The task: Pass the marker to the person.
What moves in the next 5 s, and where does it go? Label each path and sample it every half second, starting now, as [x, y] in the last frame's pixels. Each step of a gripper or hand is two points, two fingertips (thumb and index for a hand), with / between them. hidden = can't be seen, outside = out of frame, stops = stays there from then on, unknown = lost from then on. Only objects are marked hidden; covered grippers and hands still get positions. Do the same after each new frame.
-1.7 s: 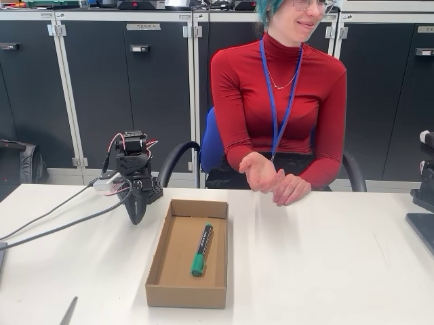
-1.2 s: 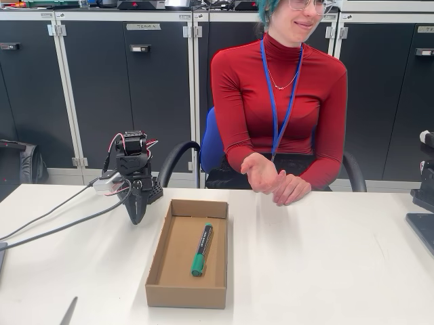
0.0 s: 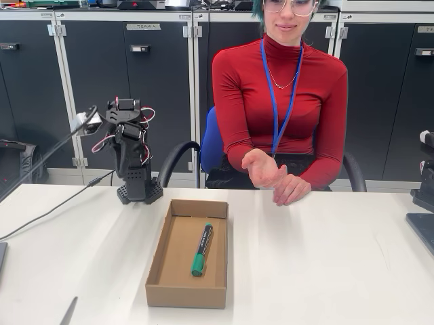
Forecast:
gray USB hub: [0, 264] [2, 263] [13, 259] [22, 256] [18, 258] [12, 260] [9, 261] [5, 262] stops
gripper: [127, 182]/[127, 182] [139, 150]/[140, 150] [189, 136]/[190, 136] [221, 158]/[222, 158] [213, 183]/[213, 183] [206, 201]/[212, 199] [204, 211]/[215, 208] [198, 234]/[212, 231] [196, 246]/[214, 243] [203, 246]/[221, 243] [195, 252]/[213, 251]

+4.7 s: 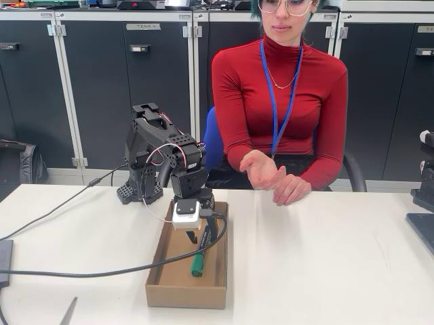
green-capped marker: [202, 250] [199, 249] [195, 248] [192, 248] [197, 222] [203, 193] [209, 162] [238, 146] [257, 132] [263, 126] [265, 127]
gray USB hub: [2, 263] [2, 263] [2, 263] [1, 263] [1, 263] [5, 262] [11, 260] [32, 254] [55, 250] [64, 248] [64, 248]
hand on the left: [241, 170]/[256, 189] [241, 171]/[256, 189] [240, 171]/[256, 190] [240, 172]/[256, 190] [240, 172]/[255, 191] [235, 172]/[251, 191] [227, 172]/[243, 191] [230, 172]/[247, 190] [229, 171]/[253, 188] [233, 170]/[268, 184] [236, 169]/[278, 183]
gripper: [202, 244]/[220, 243] [188, 259]/[205, 260] [189, 261]/[199, 260] [191, 260]/[198, 260] [195, 241]/[203, 241] [202, 200]/[209, 199] [210, 173]/[217, 170] [243, 155]/[249, 150] [270, 130]/[273, 126] [271, 126]/[273, 121] [271, 126]/[274, 120]

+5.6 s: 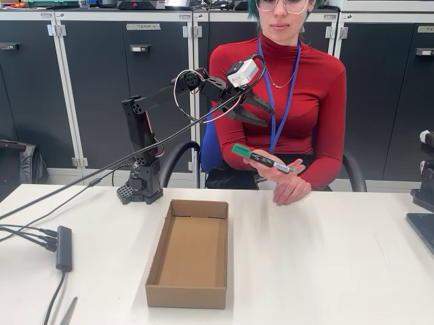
green-capped marker: [262, 158] [264, 151] [283, 154] [258, 180] [222, 213] [216, 246] [214, 259] stops
hand on the left: [245, 160]/[286, 181] [254, 147]/[277, 151] [278, 153]/[288, 171] [259, 181]/[257, 199] [245, 192]/[236, 201] [278, 177]/[275, 188] [291, 174]/[290, 186] [291, 177]/[291, 189] stops

